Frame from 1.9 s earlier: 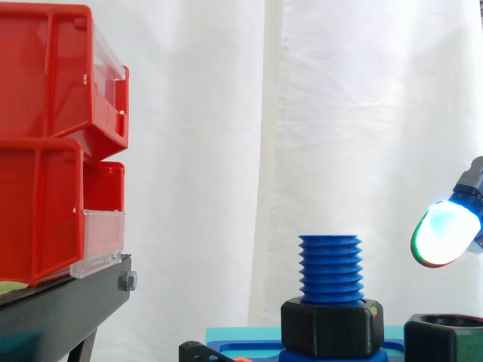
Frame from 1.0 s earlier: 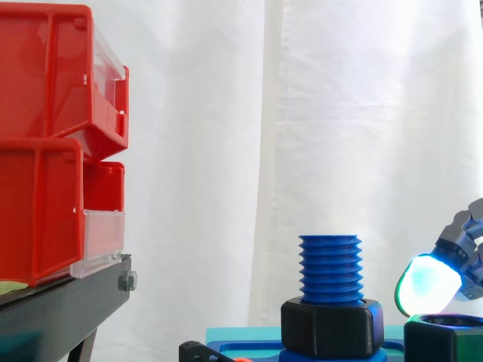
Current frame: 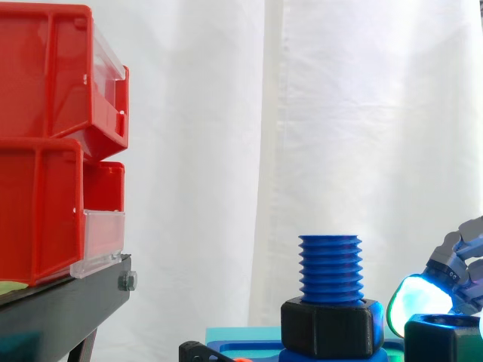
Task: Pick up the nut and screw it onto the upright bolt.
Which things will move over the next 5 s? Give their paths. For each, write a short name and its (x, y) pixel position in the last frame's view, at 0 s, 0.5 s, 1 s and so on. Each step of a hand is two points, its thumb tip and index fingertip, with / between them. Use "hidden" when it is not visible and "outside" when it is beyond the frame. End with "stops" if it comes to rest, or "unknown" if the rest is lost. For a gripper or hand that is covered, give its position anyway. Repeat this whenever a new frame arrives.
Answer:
black hex nut: (454, 342) (454, 342) (455, 342) (456, 341) (457, 340) (459, 325) (463, 268) (450, 202) (423, 136) (406, 102) (388, 107)
robot hand with glowing fingertips: (481, 327)/(404, 329) (481, 332)/(404, 330) (481, 332)/(408, 331) (481, 332)/(410, 332) (481, 333)/(412, 333) (481, 319)/(414, 322) (481, 260)/(416, 276) (475, 190)/(398, 220) (462, 120)/(361, 158) (452, 90)/(339, 123) (433, 100)/(323, 124)

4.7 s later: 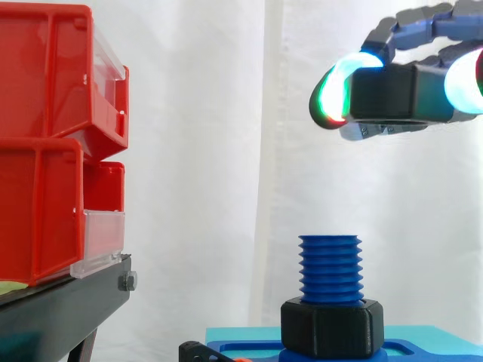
black hex nut: (400, 94) (380, 116) (363, 139) (353, 163) (343, 188) (336, 204) (334, 207) stops
robot hand with glowing fingertips: (447, 86)/(331, 115) (423, 109)/(317, 130) (404, 133)/(305, 148) (391, 160)/(297, 168) (379, 186)/(289, 188) (371, 202)/(284, 204) (369, 204)/(284, 212) (368, 206)/(284, 219) stops

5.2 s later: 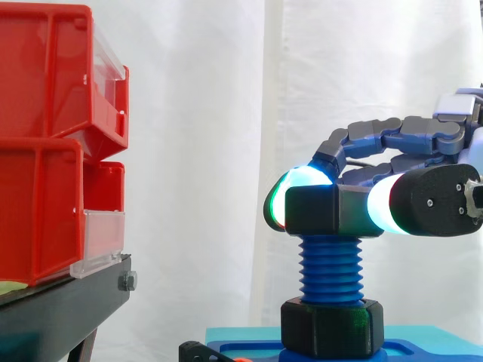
black hex nut: (334, 211) (334, 213) (334, 216) (325, 235) (323, 235) (328, 236) stops
robot hand with glowing fingertips: (369, 204)/(284, 219) (370, 209)/(284, 222) (371, 213)/(285, 225) (357, 239)/(275, 268) (355, 244)/(274, 276) (360, 246)/(271, 276) (356, 209)/(255, 262) (352, 173)/(239, 247) (335, 104)/(230, 231) (339, 67)/(228, 226) (345, 60)/(230, 228)

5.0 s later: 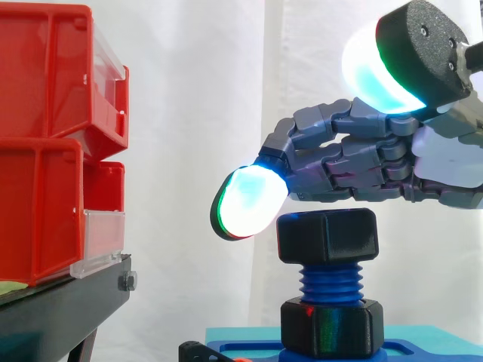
robot hand with glowing fingertips: (345, 60)/(230, 228) (336, 78)/(241, 231) (327, 95)/(253, 235) (321, 108)/(271, 240) (321, 124)/(277, 243) (321, 141)/(288, 250) (319, 135)/(287, 244) (318, 76)/(239, 190) (330, 52)/(206, 169) (339, 73)/(209, 189) (345, 103)/(220, 216)

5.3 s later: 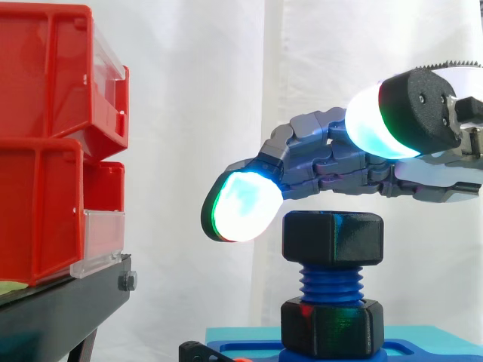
robot hand with glowing fingertips: (348, 118)/(226, 231) (345, 129)/(248, 241) (339, 148)/(279, 254) (337, 148)/(286, 247) (338, 119)/(237, 210) (346, 103)/(233, 204) (350, 105)/(248, 215) (349, 119)/(264, 226) (345, 128)/(286, 230) (342, 143)/(295, 239) (344, 109)/(255, 205)

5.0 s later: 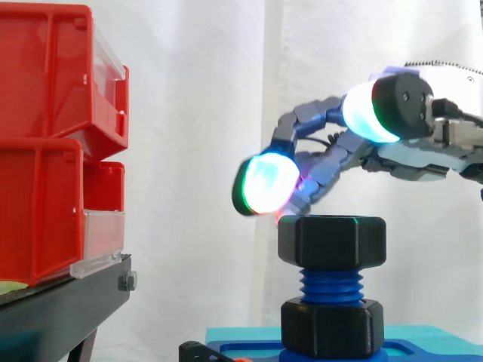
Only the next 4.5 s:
robot hand with glowing fingertips: (344, 109)/(255, 205) (358, 108)/(236, 211) (369, 110)/(220, 218) (367, 123)/(220, 230) (360, 134)/(240, 236) (352, 144)/(272, 242) (345, 133)/(283, 234) (335, 58)/(217, 159) (344, 94)/(216, 201) (354, 130)/(215, 244)

